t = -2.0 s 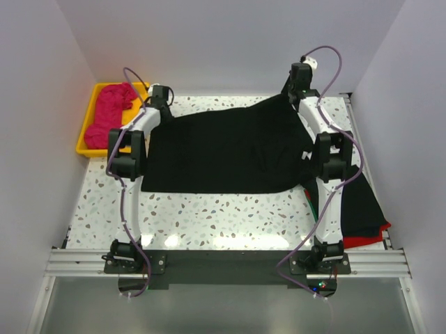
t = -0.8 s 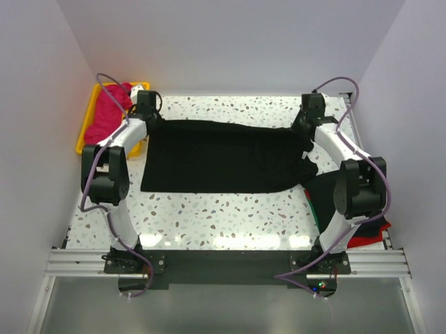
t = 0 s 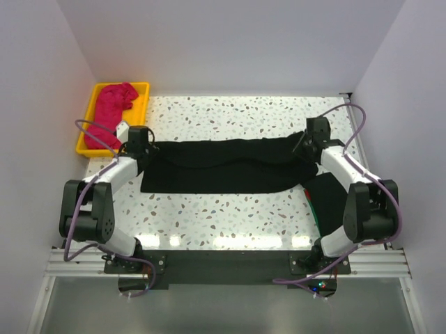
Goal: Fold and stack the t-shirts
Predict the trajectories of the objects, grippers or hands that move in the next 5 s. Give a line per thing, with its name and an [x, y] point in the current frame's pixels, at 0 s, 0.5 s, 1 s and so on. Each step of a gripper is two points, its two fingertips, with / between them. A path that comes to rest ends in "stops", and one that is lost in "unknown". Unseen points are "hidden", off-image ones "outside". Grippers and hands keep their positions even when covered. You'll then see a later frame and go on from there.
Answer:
black t-shirt: [229, 166] [229, 166] [229, 166] [229, 168] [227, 163] [223, 161] [227, 162] [231, 162] [235, 170] [236, 178] [236, 178]
robot's left gripper: [149, 153]/[153, 148] [155, 138]/[157, 135] [160, 161]/[161, 159] [160, 167]/[161, 166] [160, 171]/[161, 170] [168, 183]/[169, 182] [176, 190]/[178, 189] [195, 181]/[195, 181] [204, 199]/[204, 199] [218, 220]/[219, 220] [234, 201]/[237, 201]
robot's right gripper: [296, 152]/[300, 154] [269, 141]/[279, 144] [257, 151]/[267, 154] [265, 162]/[274, 164] [257, 148]/[265, 150] [253, 136]/[262, 137] [261, 127]/[272, 128] [274, 132]/[283, 136] [274, 127]/[283, 130] [253, 126]/[262, 126] [241, 121]/[253, 120]

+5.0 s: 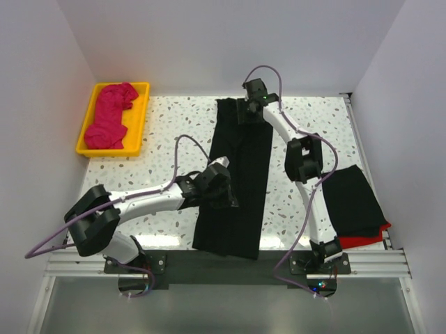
robot's left gripper: [235, 203]/[238, 203] [217, 209]/[217, 209] [216, 213]/[216, 213] [216, 213]/[216, 213] [216, 213]/[216, 213] [215, 213]/[215, 213] [215, 214]/[215, 214] [215, 214]/[215, 214] [217, 210]/[219, 210] [226, 205]/[227, 204] [229, 207]/[231, 206]
robot's right gripper: [241, 122]/[252, 121] [230, 108]/[242, 106] [217, 127]/[229, 124] [214, 130]/[225, 127] [217, 134]/[225, 132] [222, 130]/[223, 130] [244, 117]/[244, 117] [258, 137]/[259, 137] [257, 139]/[268, 141] [238, 118]/[247, 120] [232, 112]/[241, 115]

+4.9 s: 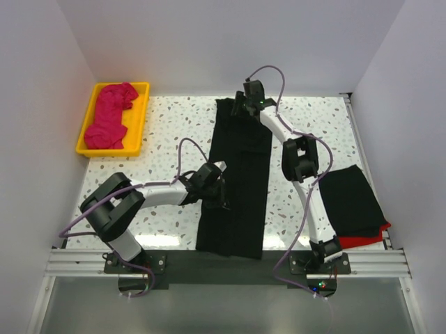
black t-shirt: [238, 178] [240, 175] [240, 175] [240, 175] [239, 168] stops
robot's left gripper: [228, 207]/[230, 207] [232, 204]/[234, 204] [232, 203]/[233, 203] [232, 203]/[233, 203] [232, 196]/[233, 196] [229, 189]/[232, 189] [217, 203]/[219, 202] [208, 221]/[209, 221] [209, 220]/[210, 219] [202, 234]/[203, 234] [210, 221]/[211, 221]
robot's right gripper: [232, 113]/[241, 115] [233, 106]/[242, 109] [253, 90]/[260, 92] [257, 127]/[263, 129] [249, 118]/[258, 120] [247, 111]/[259, 114] [256, 136]/[270, 141] [256, 201]/[269, 204] [256, 219]/[266, 222] [260, 231]/[269, 234] [262, 232]/[270, 235]

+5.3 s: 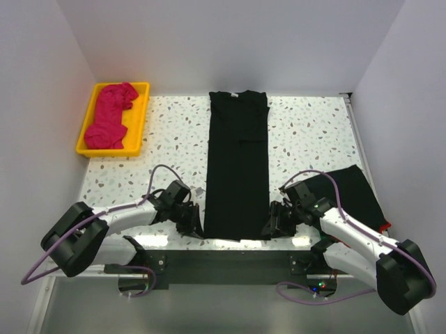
black t-shirt: [238, 166] [238, 166] [238, 166] [238, 166] [238, 166] [238, 166] [239, 166] [239, 166] [238, 159] [238, 149] [238, 142]
robot's left gripper: [204, 237]/[205, 237] [212, 223]/[212, 223] [211, 237]/[211, 237] [211, 233]/[212, 233] [203, 230]/[209, 229] [202, 233]/[208, 231] [208, 234]/[208, 234] [206, 240]/[206, 240] [215, 191]/[215, 191] [218, 154]/[218, 154] [214, 144]/[214, 144]
robot's right gripper: [262, 233]/[271, 236] [264, 235]/[273, 238] [264, 235]/[274, 238] [264, 236]/[273, 239] [263, 236]/[270, 239] [263, 236]/[269, 239] [267, 238]/[267, 238] [268, 244]/[268, 244] [255, 193]/[255, 193] [260, 156]/[260, 156] [263, 149]/[263, 149]

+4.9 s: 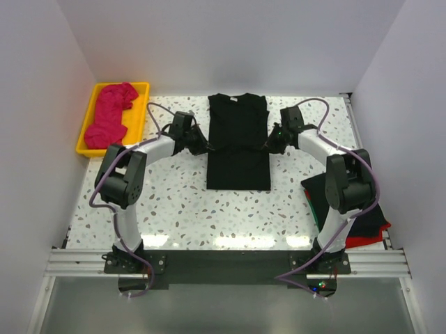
black t-shirt: [238, 142] [238, 142] [238, 141] [239, 142] [238, 149] [237, 156] [234, 164] stops
robot's left gripper: [213, 148]/[213, 148] [213, 140]/[215, 139] [217, 140]/[218, 139] [222, 179]/[222, 179] [221, 183]/[221, 183] [218, 194]/[218, 194] [212, 207]/[212, 207] [216, 175]/[216, 175] [209, 163]/[209, 163] [207, 164]/[207, 164] [196, 176]/[202, 173]
robot's right gripper: [263, 149]/[263, 149] [265, 146]/[265, 146] [255, 141]/[264, 146] [250, 179]/[258, 182] [253, 184]/[260, 187] [257, 197]/[264, 199] [263, 210]/[270, 212] [251, 173]/[255, 175] [260, 167]/[263, 168] [261, 167]/[263, 168] [266, 192]/[274, 196]

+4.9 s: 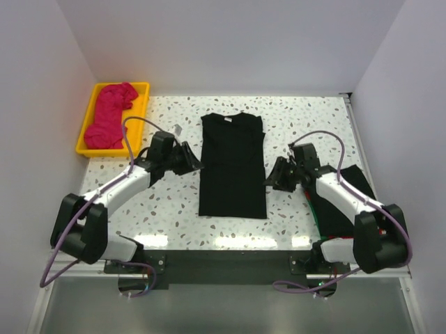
black t-shirt: [233, 166] [233, 166] [233, 166] [233, 166] [234, 170] [235, 179] [235, 164] [234, 154] [233, 148] stops
robot's left gripper: [198, 168]/[203, 165] [192, 209]/[199, 206] [197, 216]/[204, 214] [202, 215]/[205, 214] [203, 225]/[203, 225] [200, 223]/[200, 223] [205, 176]/[205, 176] [207, 120]/[207, 120] [199, 120]/[206, 113] [210, 129]/[210, 129] [213, 158]/[213, 158]
robot's right gripper: [265, 183]/[273, 187] [265, 218]/[273, 222] [263, 216]/[269, 219] [262, 215]/[265, 217] [267, 224]/[267, 224] [272, 227]/[272, 227] [269, 186]/[269, 186] [266, 124]/[266, 124] [261, 121]/[270, 128] [249, 127]/[258, 131] [250, 150]/[259, 153]

